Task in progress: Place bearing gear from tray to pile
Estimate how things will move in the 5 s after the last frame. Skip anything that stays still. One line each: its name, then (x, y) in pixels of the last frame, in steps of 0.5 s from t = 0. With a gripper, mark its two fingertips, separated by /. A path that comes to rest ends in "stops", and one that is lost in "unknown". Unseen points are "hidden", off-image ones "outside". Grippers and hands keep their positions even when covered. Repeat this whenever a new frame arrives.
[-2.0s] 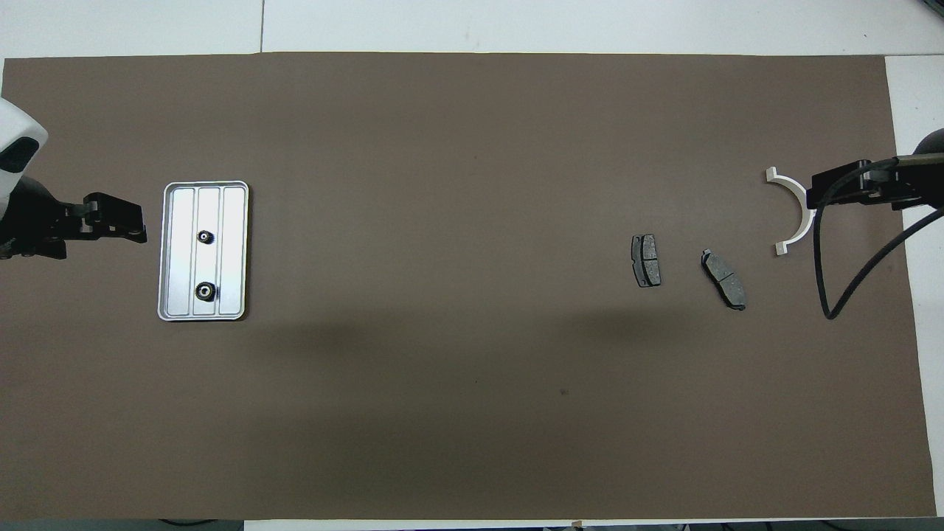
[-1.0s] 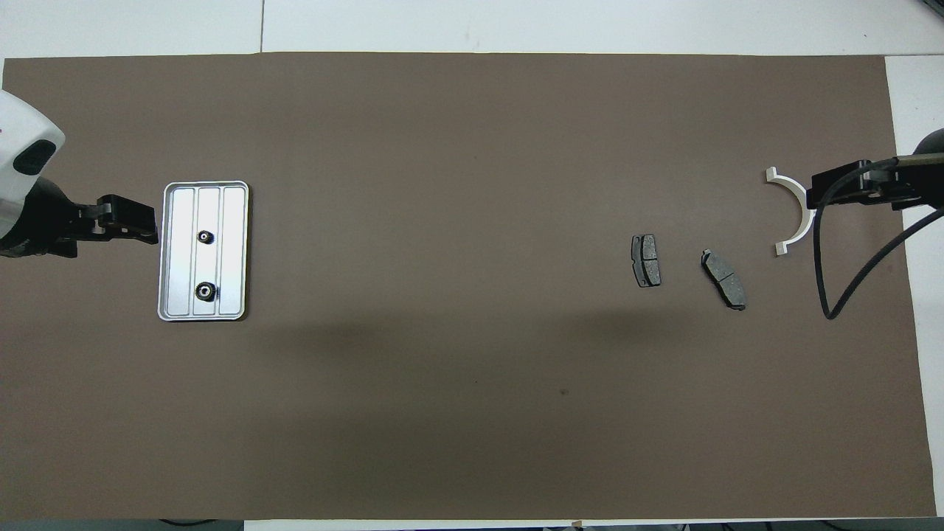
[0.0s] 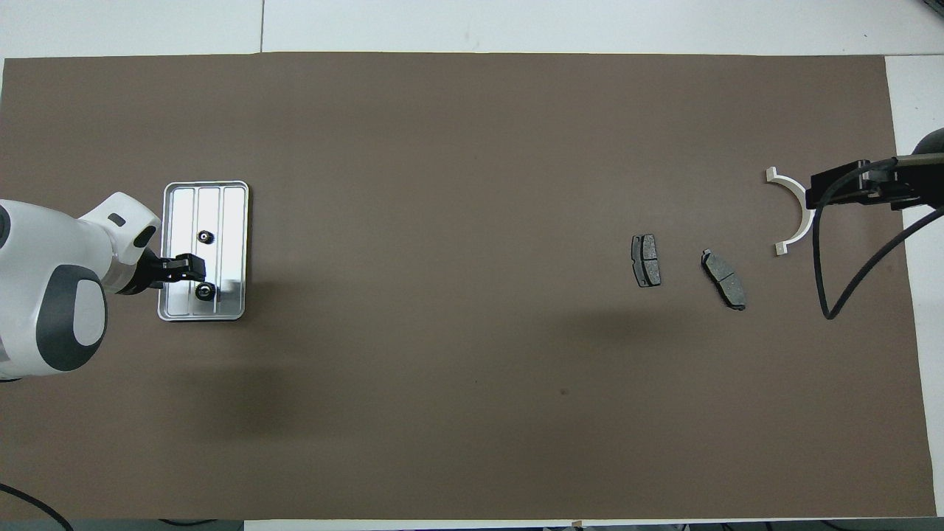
larger black bearing gear: (205, 292) (205, 292) (205, 292) (208, 288) (214, 279) (285, 235) hidden hidden hidden hidden hidden
robot's left gripper: (198, 273)/(158, 280) (208, 279)/(170, 287) (217, 285)/(180, 294) (217, 286)/(189, 292) (218, 277)/(200, 282) (341, 223)/(324, 234) (436, 238)/(420, 249) (429, 245)/(414, 255) (430, 244)/(415, 255) (429, 241)/(411, 255) (364, 211)/(318, 240)
robot's right gripper: (894, 200)/(813, 199) (889, 200)/(808, 200) (884, 201)/(805, 200) (881, 202)/(803, 202) (880, 203)/(801, 202) (879, 203)/(801, 202) (874, 203)/(796, 203) (865, 203)/(788, 205) (858, 203)/(783, 205) (846, 204)/(773, 206) (803, 197)/(732, 201)

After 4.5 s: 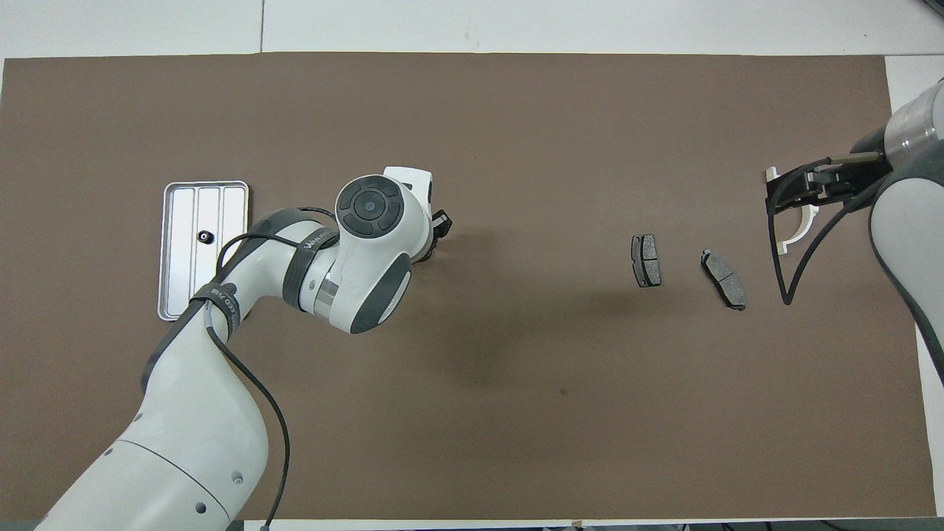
robot's left gripper: (429, 240)/(409, 255) (354, 211)/(308, 239) (227, 221)/(178, 238) (208, 231)/(180, 238) (215, 233)/(188, 240) (214, 234)/(192, 240) (211, 235)/(198, 239) (198, 234)/(185, 238) (192, 235)/(179, 240) (191, 234)/(178, 239) (199, 229)/(186, 235)
robot's right gripper: (846, 204)/(773, 206) (797, 196)/(726, 200) (662, 199)/(598, 189) (539, 222)/(485, 199) (481, 245)/(434, 218) (459, 252)/(415, 226) (450, 253)/(407, 228) (447, 257)/(406, 234) (443, 257)/(408, 237) (430, 251)/(411, 241) (448, 241)/(431, 234)

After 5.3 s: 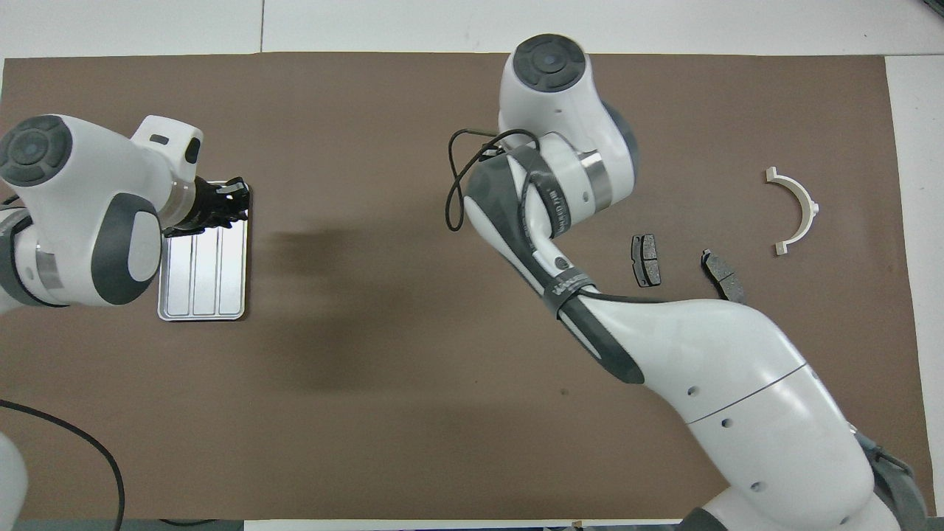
robot's left gripper: (236, 213)/(223, 220) (408, 221)/(397, 228) (433, 220)/(423, 227) (434, 219)/(417, 231) (349, 180)/(301, 214) (138, 212)/(70, 242) (124, 233)/(51, 257) (120, 241)/(47, 264) (126, 241)/(52, 264) (117, 239)/(42, 262) (124, 236)/(47, 257)
robot's right gripper: (523, 191)/(504, 186) (619, 159)/(600, 157) (667, 156)/(648, 156) (670, 157)/(652, 157) (673, 157)/(649, 157) (675, 159)/(624, 158) (540, 208)/(492, 189) (465, 240)/(421, 215) (458, 241)/(416, 218) stops

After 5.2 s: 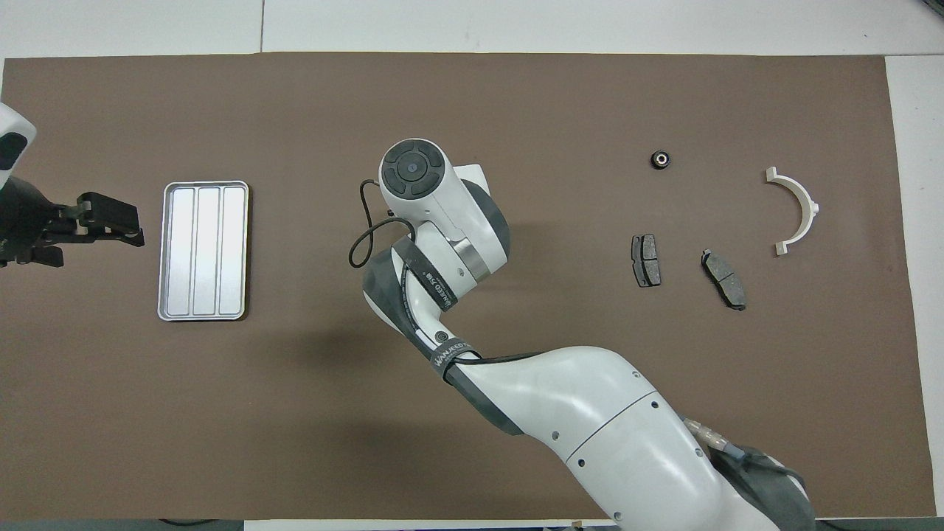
robot's right gripper: (454, 237)/(418, 218) (440, 230)/(425, 222) (445, 227)/(434, 222) (588, 153)/(575, 150) (705, 151)/(692, 150) (717, 162)/(704, 162) (719, 168)/(706, 168) (740, 164)/(696, 165) (846, 141)/(769, 142) (931, 207)/(838, 208) (888, 223)/(806, 222)

